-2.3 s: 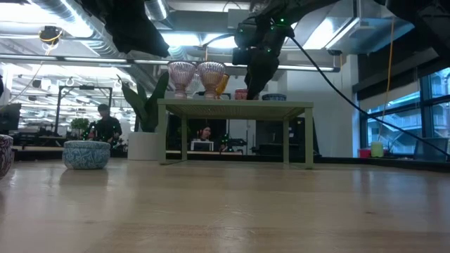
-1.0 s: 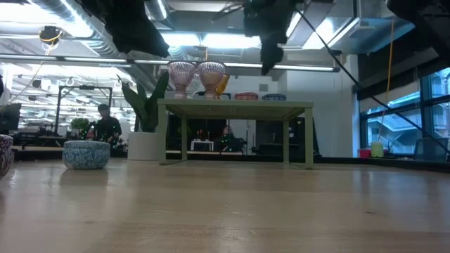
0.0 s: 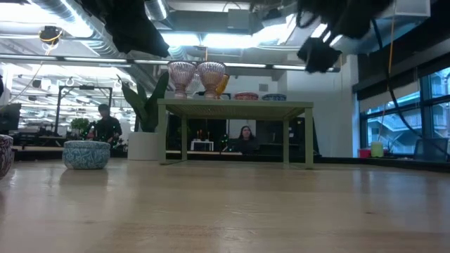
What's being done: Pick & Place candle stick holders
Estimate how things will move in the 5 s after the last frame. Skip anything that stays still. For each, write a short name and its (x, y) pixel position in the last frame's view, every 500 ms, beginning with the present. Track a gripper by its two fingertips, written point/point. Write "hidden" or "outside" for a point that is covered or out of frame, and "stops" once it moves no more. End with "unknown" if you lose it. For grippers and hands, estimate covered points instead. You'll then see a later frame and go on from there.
light blue patterned candle holder: (86, 155) (86, 155) (86, 155) (86, 155) (88, 153) (91, 151) (92, 153) (92, 155) (92, 155) (92, 155) (108, 145)
robot's left gripper: (167, 55)/(167, 49) (167, 55)/(167, 49) (164, 54)/(162, 48) (118, 97)/(116, 90) (89, 143)/(79, 142) (94, 142)/(84, 140) (102, 136)/(93, 132) (100, 140)/(90, 134) (103, 143)/(93, 138) (93, 163)/(76, 162) (105, 163)/(89, 162)
robot's right gripper: (339, 30)/(308, 69) (308, 103)/(288, 114) (313, 115)/(293, 122) (314, 115)/(294, 122) (311, 110)/(292, 120) (309, 107)/(290, 117) (309, 107)/(290, 117) (309, 107)/(290, 117) (309, 107)/(290, 117) (307, 105)/(289, 115) (304, 99)/(287, 110)

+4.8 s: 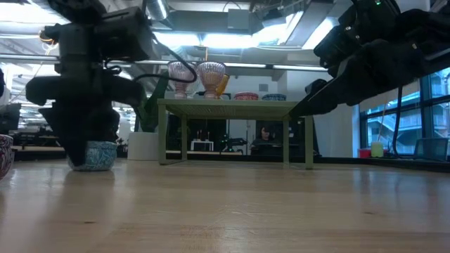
light blue patterned candle holder: (92, 155) (133, 129) (173, 103) (211, 81) (236, 78) (251, 82) (258, 85) (260, 84) (260, 84) (260, 85) (255, 96)
robot's left gripper: (95, 165)/(79, 165) (101, 164)/(85, 163) (163, 140)/(156, 130) (213, 87)/(216, 83) (237, 83)/(247, 82) (251, 84)/(265, 87) (257, 91)/(272, 95) (261, 85)/(277, 88) (260, 85)/(276, 89) (264, 83)/(280, 86) (265, 82)/(281, 85)
robot's right gripper: (307, 105)/(289, 115) (295, 89)/(282, 103) (291, 90)/(281, 103) (272, 63)/(278, 93) (257, 56)/(260, 80) (263, 68)/(267, 93) (263, 62)/(267, 94) (261, 67)/(266, 94) (262, 70)/(266, 93) (263, 69)/(266, 93) (263, 76)/(267, 98)

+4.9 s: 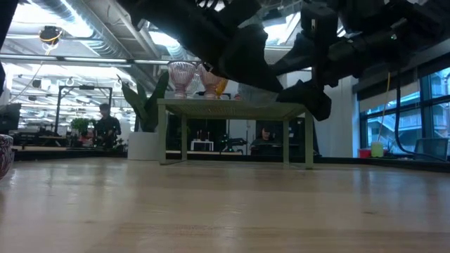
light blue patterned candle holder: (259, 88) (240, 127) (225, 159) (232, 159) (259, 161) (259, 161) (259, 161) (259, 161) (259, 161) (263, 132) (268, 95)
robot's left gripper: (263, 84)/(279, 88) (261, 95)/(274, 98) (228, 124)/(236, 133) (213, 146)/(222, 154) (237, 141)/(246, 145) (239, 141)/(248, 144) (227, 143)/(235, 146) (199, 149)/(205, 156) (162, 158)/(165, 168) (152, 156)/(155, 169) (153, 155)/(156, 168)
robot's right gripper: (265, 77)/(269, 99) (269, 76)/(270, 98) (280, 98)/(283, 122) (272, 104)/(271, 120) (275, 108)/(267, 122) (275, 125)/(262, 135) (259, 154)/(249, 153) (262, 158)/(252, 156) (261, 157)/(252, 155) (265, 119)/(256, 122) (281, 69)/(281, 71)

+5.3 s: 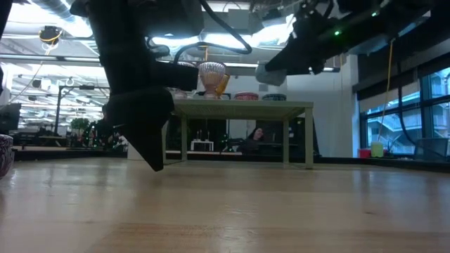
light blue patterned candle holder: (271, 73) (256, 80) (247, 90) (250, 92) stops
purple patterned candle holder: (1, 157) (1, 157) (1, 157) (1, 157) (1, 157) (1, 157) (1, 157) (2, 159) (4, 161) (72, 142) (140, 123)
robot's left gripper: (154, 155)/(158, 168) (156, 154)/(161, 167) (156, 154)/(161, 167) (155, 154)/(161, 167) (160, 138)/(169, 146) (118, 96)/(106, 90) outside outside outside (12, 164)/outside (124, 132)/(95, 140)
robot's right gripper: (267, 69)/(274, 74) (250, 76)/(259, 82) (240, 86)/(249, 89) (242, 90)/(253, 93) (243, 78)/(253, 82) (250, 37)/(257, 48) (254, 30)/(257, 43) (254, 27)/(256, 38) (251, 21)/(254, 33) (251, 21)/(254, 33) (263, 35)/(267, 62)

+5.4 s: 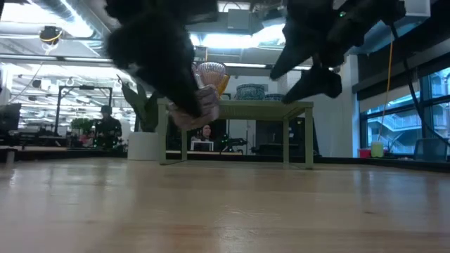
purple patterned candle holder: (194, 108) (226, 88) (247, 71) (249, 68) (253, 74) (259, 82) (284, 70) (295, 72) (289, 80) (283, 86) (279, 90)
robot's left gripper: (197, 106)/(193, 115) (231, 87)/(236, 92) (246, 66)/(256, 73) (248, 65)/(257, 72) (249, 63)/(259, 72) (247, 59)/(258, 68) (231, 72)/(239, 85) (209, 74)/(221, 79) (156, 31)/(168, 28) (140, 35)/(151, 31) (139, 37)/(150, 32)
robot's right gripper: (272, 76)/(283, 100) (250, 51)/(261, 88) (245, 52)/(259, 88) (246, 57)/(254, 80) (247, 59)/(255, 81) (255, 73)/(263, 92) (280, 53)/(286, 74) (289, 66)/(298, 78) (285, 79)/(293, 89) (275, 86)/(284, 97) (275, 87)/(286, 99)

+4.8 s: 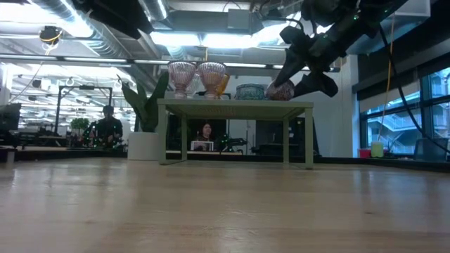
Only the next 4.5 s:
robot's right gripper: (274, 86)/(285, 98) (278, 89)/(289, 102) (276, 83)/(286, 95) (282, 90)/(293, 101) (283, 82)/(292, 97) (283, 73)/(286, 78) (272, 87)/(272, 87) (275, 92)/(275, 92) (274, 91)/(274, 91) (276, 87)/(276, 87)

